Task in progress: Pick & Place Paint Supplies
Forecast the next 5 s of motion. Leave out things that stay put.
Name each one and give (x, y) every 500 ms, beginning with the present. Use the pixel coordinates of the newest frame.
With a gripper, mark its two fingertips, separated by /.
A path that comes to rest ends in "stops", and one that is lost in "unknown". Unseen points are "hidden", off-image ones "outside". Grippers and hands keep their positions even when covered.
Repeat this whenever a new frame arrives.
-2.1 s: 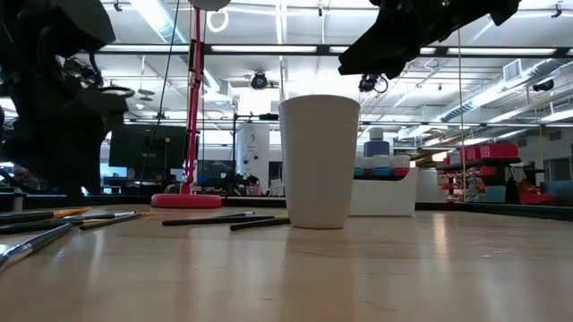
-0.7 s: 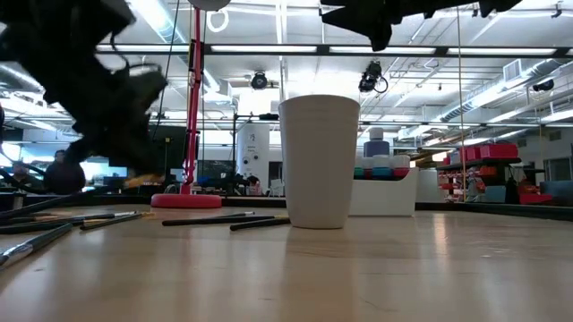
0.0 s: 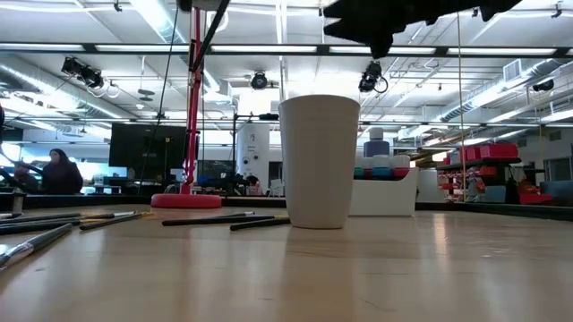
wide paintbrush with orange bristles: (223, 8) (293, 5) (316, 72) (338, 139) stops
short paintbrush with dark bristles: (5, 216) (5, 216) (5, 216) (5, 216) (5, 216) (5, 216) (5, 216) (5, 216) hidden (91, 156) (260, 38)
robot's left gripper: outside outside (330, 20)/(330, 19) (330, 58)/(332, 52) (288, 22)/(291, 10) (201, 124)/(208, 113) (94, 179)/(104, 174) outside/(17, 217) (16, 219)/(18, 219) (150, 142)/(151, 141) outside
robot's right gripper: (324, 15)/(324, 31) (346, 69)/(345, 82) (354, 83)/(352, 93) (353, 82)/(352, 92) (353, 82)/(352, 92) (353, 82)/(352, 92) (353, 81)/(351, 92) (353, 81)/(351, 92) (353, 81)/(351, 92) (352, 80)/(351, 91) (349, 76)/(348, 87)

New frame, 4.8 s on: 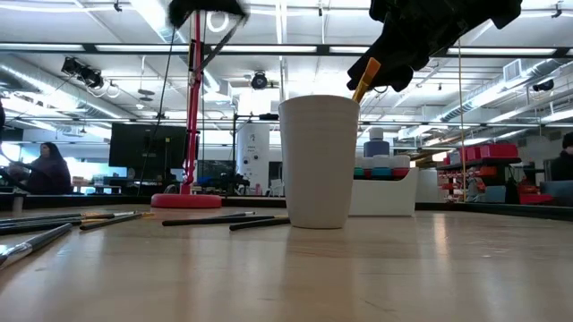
short paintbrush with dark bristles: (220, 46) (320, 25) (329, 100) (324, 139) (322, 153) hidden hidden hidden hidden hidden hidden
small paintbrush with gold ferrule: (52, 220) (52, 220) (52, 220) (52, 220) (52, 220) (52, 220) (52, 220) (52, 220) (54, 220) (56, 220) (144, 120)
robot's left gripper: (245, 17)/(245, 17) outside (348, 38)/(349, 37) (341, 79)/(343, 78) (342, 78)/(345, 77) (342, 17)/(349, 5) (221, 59)/(230, 51) (119, 168)/(130, 171) (101, 216)/(112, 218) (111, 215)/(112, 216) (184, 117)/(184, 117)

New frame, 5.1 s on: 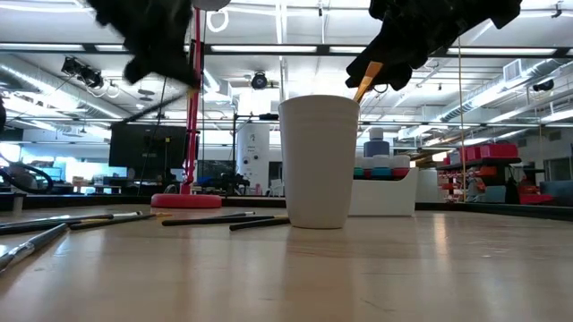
small paintbrush with gold ferrule: (156, 106) (247, 23) (303, 64) hidden (315, 155) (315, 155) (315, 155) (315, 155) (314, 155) stops
robot's left gripper: (199, 90)/(200, 90) outside outside (330, 79)/(331, 78) (328, 63)/(331, 60) (280, 19)/(286, 10) (215, 72)/(213, 66) (196, 140)/(189, 137) (168, 177)/(161, 174) (177, 181)/(180, 177) (177, 190)/(187, 188)
robot's right gripper: (348, 73)/(346, 84) (347, 72)/(346, 84) (347, 72)/(346, 84) (347, 72)/(346, 84) (348, 74)/(347, 86) (348, 74)/(347, 85) (348, 73)/(347, 85) (344, 66)/(343, 79) (340, 59)/(339, 72) (330, 37)/(330, 53) (329, 34)/(329, 50)

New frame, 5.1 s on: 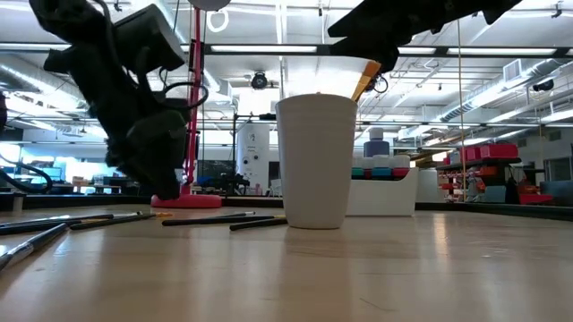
fine-tipped paintbrush with gold ferrule: (120, 220) (120, 220) (120, 220) (124, 220) (130, 219) (135, 218) (138, 213) (141, 209) (155, 198) (211, 164) (268, 130)
slim dark-handled paintbrush: (27, 219) (27, 219) (27, 219) (27, 219) (27, 219) (26, 219) (21, 217) (16, 216) (12, 214) stops
large paintbrush with chrome ferrule: (28, 248) (28, 248) (28, 248) (32, 247) (37, 247) stops
thick black paintbrush with gold ferrule: (45, 226) (45, 226) (45, 226) (45, 226) (45, 226) (44, 226) (40, 224) (36, 222) (32, 220) stops
robot's left gripper: (169, 198)/(179, 196) (162, 209)/(172, 207) (168, 206)/(177, 204) (163, 223)/(171, 226) (180, 212)/(180, 212) (222, 154)/(223, 154) (196, 208)/(198, 211) (195, 223)/(196, 224) (229, 167)/(229, 167) outside outside

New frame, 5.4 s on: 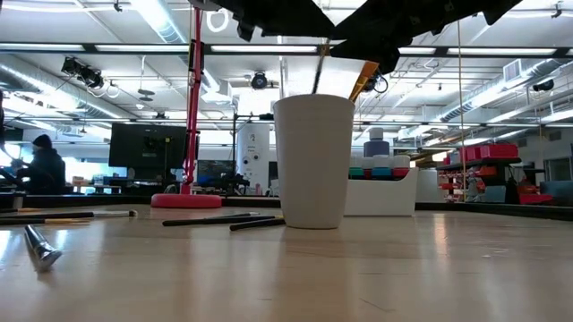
fine-tipped paintbrush with gold ferrule: (313, 103) (317, 136) (318, 149) stops
slim dark-handled paintbrush: (7, 211) (7, 211) (7, 211) (7, 211) (7, 211) (7, 211) (7, 211) (7, 211) (13, 212) (20, 213) (20, 213)
robot's left gripper: (330, 30)/(332, 29) (301, 28)/(306, 26) (188, 56)/(191, 55) (85, 127)/(91, 134) (42, 199)/(49, 208) (24, 209)/(34, 216) (26, 208)/(28, 209) (26, 195)/(27, 195) (40, 210)/(41, 210) (103, 180)/(104, 181) (53, 198)/(55, 201)

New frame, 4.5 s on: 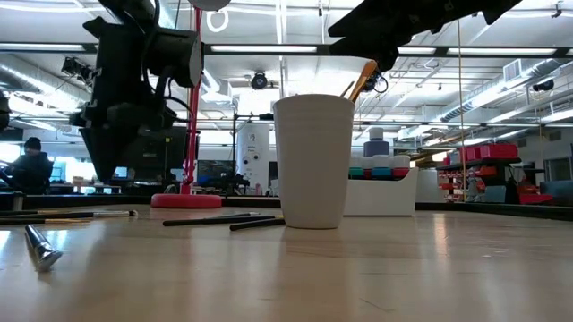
slim dark-handled paintbrush: (20, 213) (20, 213) (19, 213) (18, 213) (18, 213) (18, 213) (29, 208) (85, 181) (235, 74) (296, 18) (289, 56)
robot's left gripper: (103, 180)/(104, 181) (53, 198)/(55, 201) (46, 209)/(48, 213) (51, 195)/(51, 198) (59, 203)/(52, 203) (64, 211)/(58, 214) (58, 217)/(56, 218) (136, 181)/(136, 181) (282, 28)/(282, 28) outside outside

